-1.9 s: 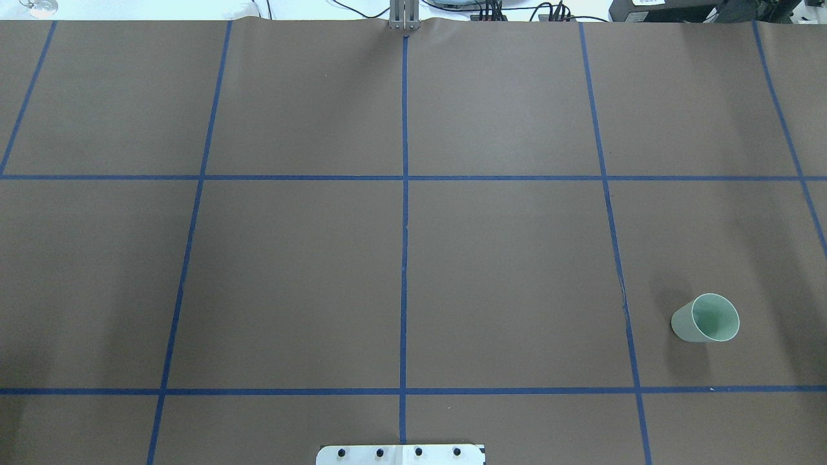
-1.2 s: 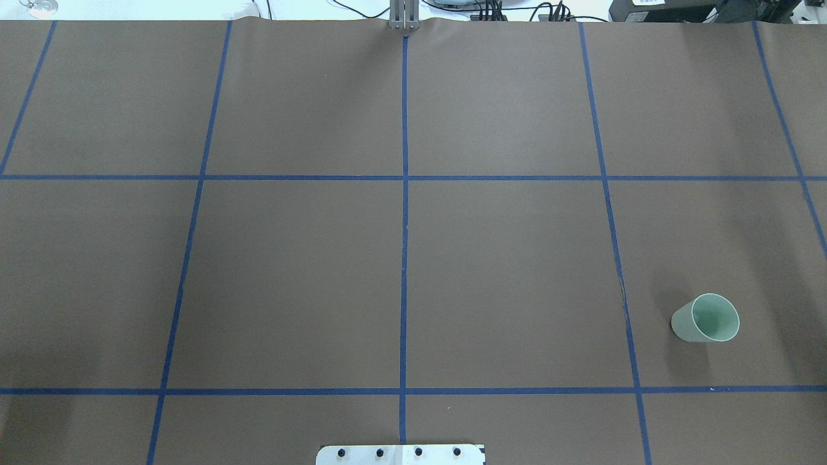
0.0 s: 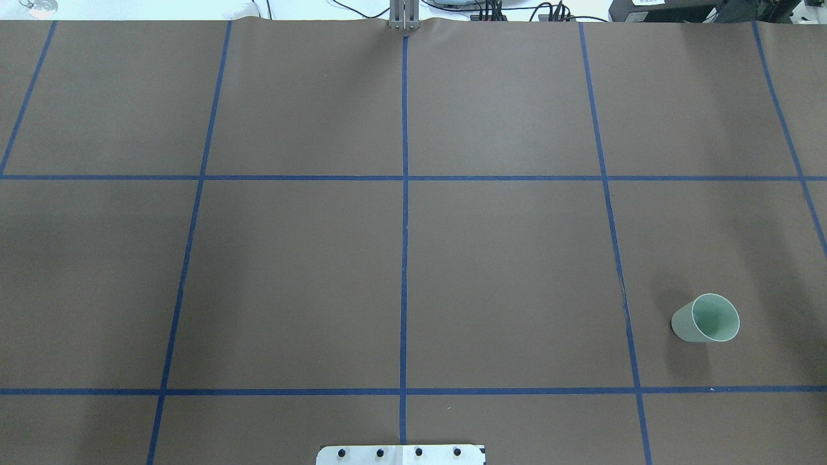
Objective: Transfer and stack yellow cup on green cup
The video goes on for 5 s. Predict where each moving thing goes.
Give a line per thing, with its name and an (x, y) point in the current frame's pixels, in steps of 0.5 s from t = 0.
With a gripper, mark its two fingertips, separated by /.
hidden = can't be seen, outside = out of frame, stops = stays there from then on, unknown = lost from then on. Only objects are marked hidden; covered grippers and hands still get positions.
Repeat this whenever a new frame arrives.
yellow cup: hidden hidden hidden (102, 57) (147, 82) (211, 135) (275, 187) (337, 213) (383, 237) (414, 268) (431, 281)
robot's left gripper: outside outside outside (51, 46)/(93, 39) (141, 69)/(174, 68) (207, 119)/(229, 129) (280, 175)/(298, 191) (341, 194)/(360, 212) (391, 224)/(413, 243) (421, 258)/(444, 279) (436, 267)/(459, 291)
robot's right gripper: outside outside outside outside (824, 156)/outside (803, 150)/outside (733, 141)/(775, 146) (621, 143)/(666, 151) (523, 154)/(570, 160) (468, 181)/(515, 189) (450, 202)/(498, 214)

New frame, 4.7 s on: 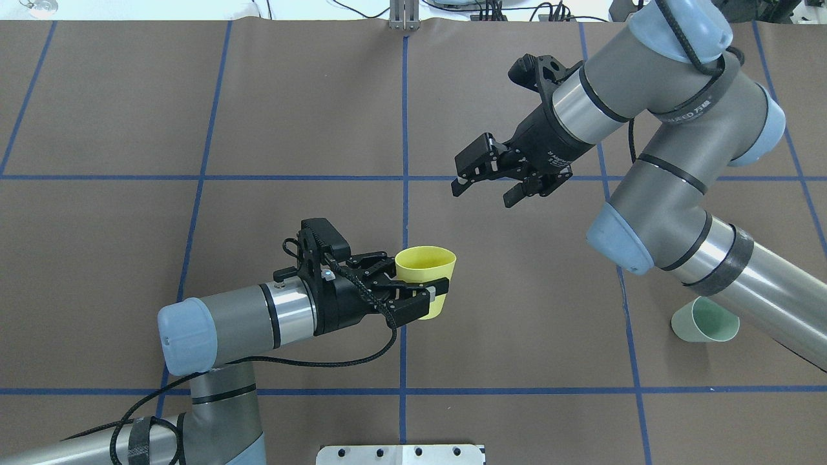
yellow cup: (425, 280) (435, 282) (440, 278) (436, 269) (440, 273) (444, 276) (448, 275) stops
robot's left gripper: (425, 262)/(449, 283) (443, 269)/(466, 296) (441, 258)/(463, 285) (437, 250)/(458, 276) (439, 254)/(460, 281) (444, 258)/(465, 285) (451, 257)/(473, 284) stops
robot's right gripper: (457, 191)/(504, 201) (448, 209)/(496, 221) (447, 229)/(495, 243) (450, 235)/(494, 248) (451, 237)/(490, 249) (451, 242)/(485, 252) (453, 251)/(480, 258) (460, 254)/(478, 259) (467, 252)/(479, 256) stops

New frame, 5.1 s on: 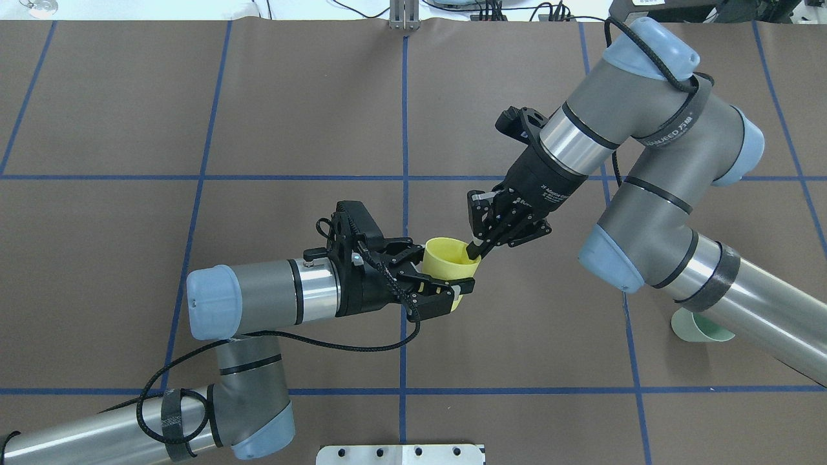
yellow cup: (450, 271) (452, 266) (472, 226) (510, 160) (576, 127) (675, 172) (728, 225) (740, 265) (740, 284) (738, 292) (734, 297)
robot's left gripper: (451, 254)/(474, 283) (443, 250)/(474, 285) (439, 245)/(470, 278) (370, 198)/(402, 223) (284, 150)/(326, 167) (203, 137)/(253, 150) (138, 134)/(187, 149) (114, 136)/(163, 153) stops
robot's right gripper: (471, 255)/(474, 256) (472, 253)/(474, 254) (496, 218)/(498, 218) (530, 148)/(532, 149) (602, 104)/(604, 104) (702, 157)/(704, 156) (761, 206)/(763, 205) (763, 247)/(765, 247) (761, 266)/(763, 265) (758, 277)/(760, 277) (754, 281)/(756, 280)

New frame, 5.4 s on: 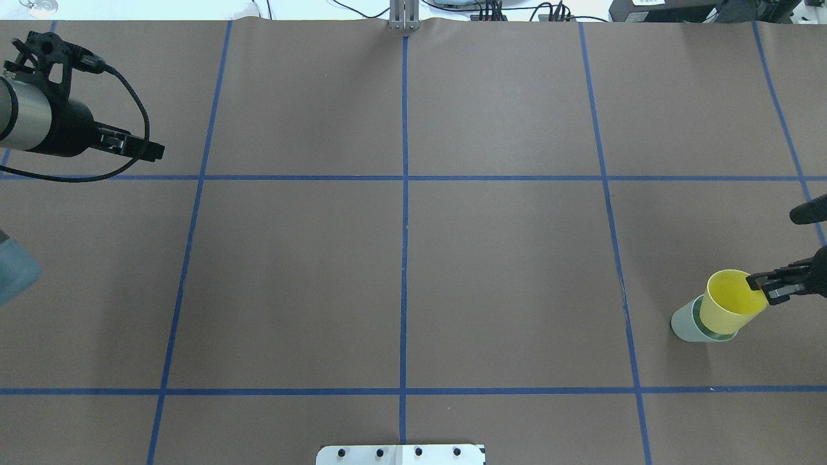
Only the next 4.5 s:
yellow cup: (731, 301) (729, 302) (721, 309) (715, 314) stops
robot's left gripper: (112, 136)/(161, 153) (112, 136)/(161, 153) (111, 136)/(161, 153) (92, 124)/(143, 141) outside/(14, 109) outside outside outside outside outside
robot's right gripper: (752, 283)/(753, 282) (748, 283)/(750, 282) (739, 289)/(760, 279) (736, 295)/(784, 275) (748, 284)/(797, 268) (785, 234)/outside outside outside outside outside

